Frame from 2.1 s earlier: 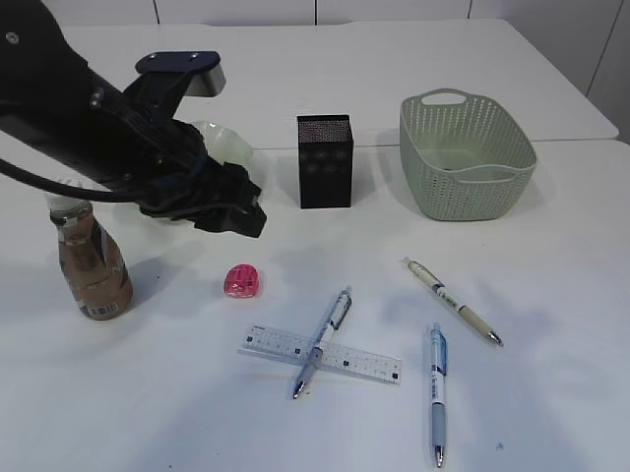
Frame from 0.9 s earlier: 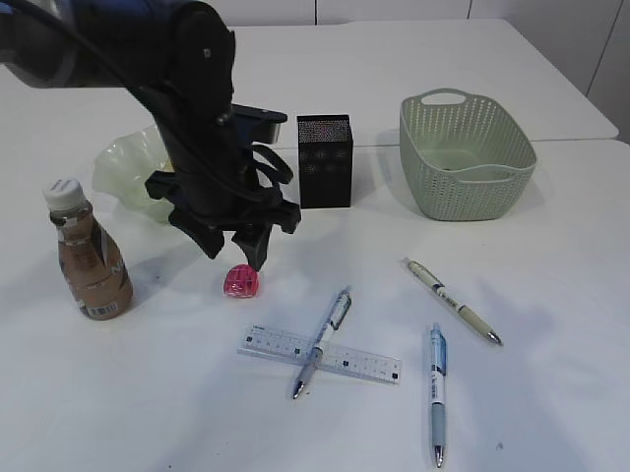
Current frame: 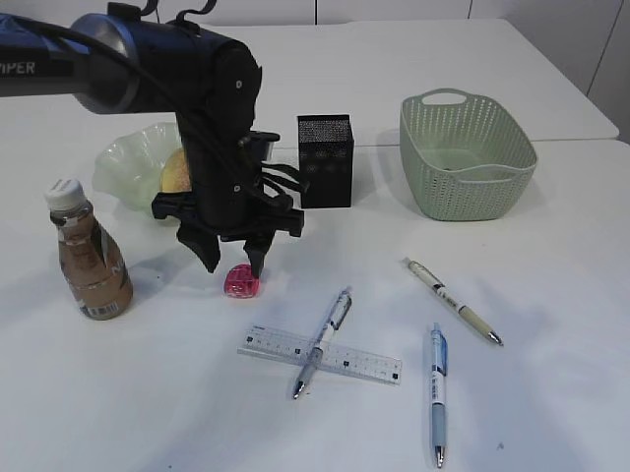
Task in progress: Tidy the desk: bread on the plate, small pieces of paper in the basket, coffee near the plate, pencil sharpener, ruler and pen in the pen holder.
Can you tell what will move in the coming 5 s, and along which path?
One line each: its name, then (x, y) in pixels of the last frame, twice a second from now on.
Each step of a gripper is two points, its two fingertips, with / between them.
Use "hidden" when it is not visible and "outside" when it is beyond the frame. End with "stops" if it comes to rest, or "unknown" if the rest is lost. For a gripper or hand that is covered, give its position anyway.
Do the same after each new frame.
pink pencil sharpener: (241, 281) (241, 281) (241, 281) (242, 281) (243, 281) (244, 281) (241, 280) (243, 262) (261, 186) (285, 141) (307, 102)
robot's left gripper: (218, 263)/(254, 267) (208, 277)/(244, 281) (222, 276)/(258, 279) (224, 283)/(261, 285) (227, 289)/(263, 292) (230, 286)/(262, 288) (232, 285)/(257, 287) (234, 265)/(259, 267) (247, 195)/(273, 195) (275, 145)/(300, 145) (298, 99)/(322, 97)

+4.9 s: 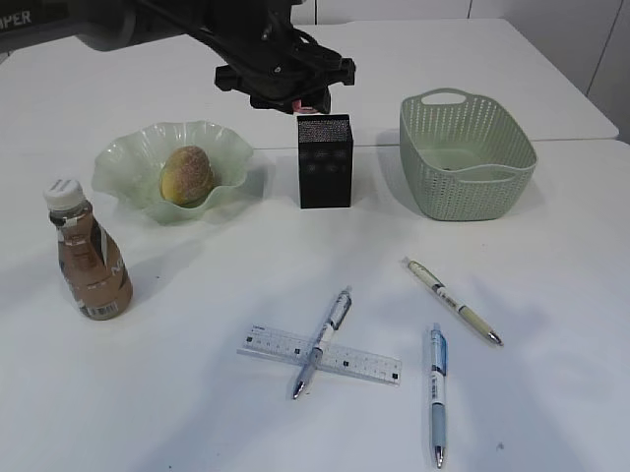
robot's left gripper: (296, 106)/(320, 105) (303, 96)/(327, 95) (314, 107)/(337, 107) (319, 110)/(341, 111) (319, 119)/(341, 120) (321, 118)/(343, 119) (323, 114)/(345, 116) (321, 116)/(345, 118) (319, 117)/(346, 119) (314, 122)/(341, 124) (283, 98)/(314, 100)

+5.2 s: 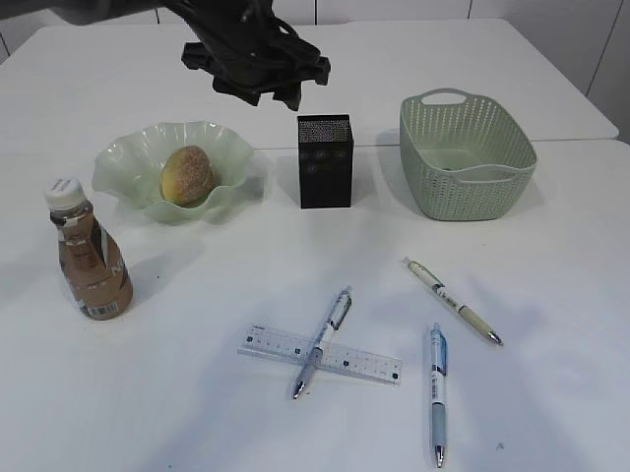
robot's left gripper: (260, 95)/(292, 98) (216, 124)/(246, 133) (215, 86)/(245, 93) (162, 75)/(195, 83) (79, 144)/(113, 156) (8, 221)/(42, 237) outside/(11, 291) (4, 286)/(36, 302) (8, 277)/(39, 293) (6, 275)/(37, 291) outside
robot's right gripper: outside outside outside outside outside outside outside (586, 194)/outside (488, 210)/(529, 179) (377, 223)/(409, 190) (365, 240)/(395, 207)

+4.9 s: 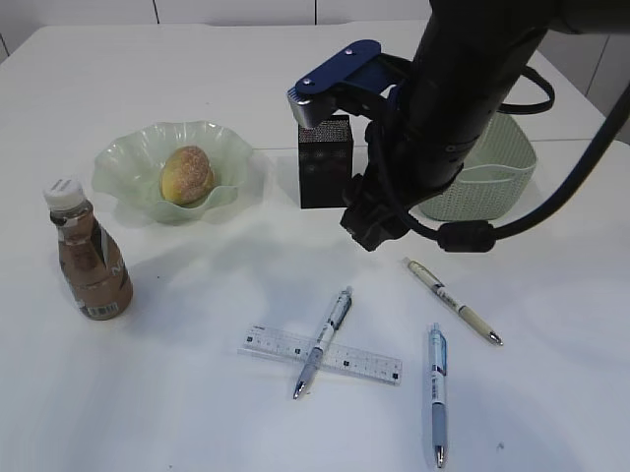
robot's right gripper: (366, 238)/(396, 206) (350, 256)/(379, 222) (294, 302)/(314, 263) (288, 326)/(300, 285) (281, 337)/(292, 296) (278, 336)/(291, 295) (273, 352)/(289, 308) (273, 367)/(289, 324) (272, 370)/(287, 327) (268, 368)/(283, 325) (269, 377)/(284, 334)

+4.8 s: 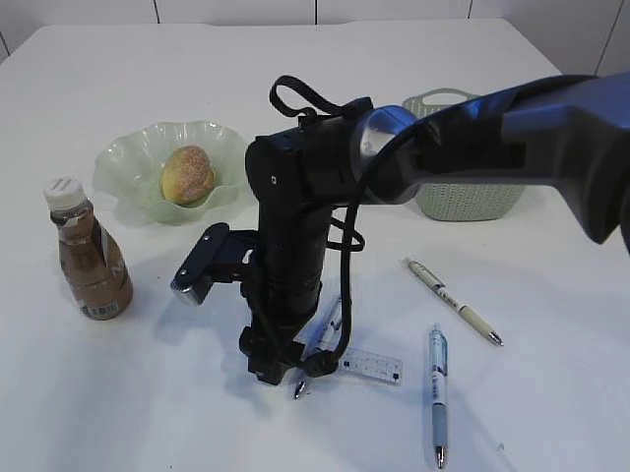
clear plastic ruler: (321, 355) (320, 357) (320, 360) (305, 335) (280, 291) (247, 247) (218, 216) (221, 160) (234, 116) (264, 91) (294, 67)
robot's right gripper: (269, 376)/(284, 333) (269, 374)/(283, 335) (272, 366)/(280, 341) (257, 340)/(266, 316) (233, 291)/(244, 268) (205, 237)/(219, 216) (177, 197)/(196, 178) (181, 139)/(202, 123) (210, 80)/(231, 67) (250, 49)/(271, 37) (275, 16)/(297, 6)

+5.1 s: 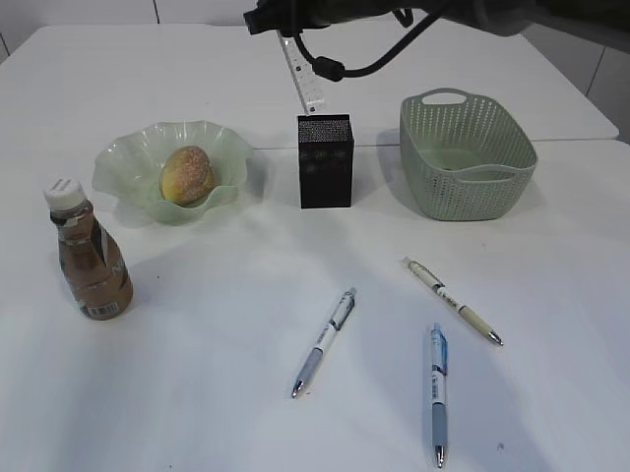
clear plastic ruler: (299, 63) (310, 71) (320, 78) (325, 88) (323, 102) (321, 115) (319, 126) (318, 138) (317, 146) stops
robot's right gripper: (277, 12)/(300, 2) outside (311, 11)/(333, 5) (310, 37)/(331, 31) (309, 67)/(329, 62) (307, 88)/(327, 83) (306, 113)/(326, 107) (301, 113)/(331, 105) (296, 64)/(336, 55) (306, 64)/(346, 49) (341, 112)/(382, 98)

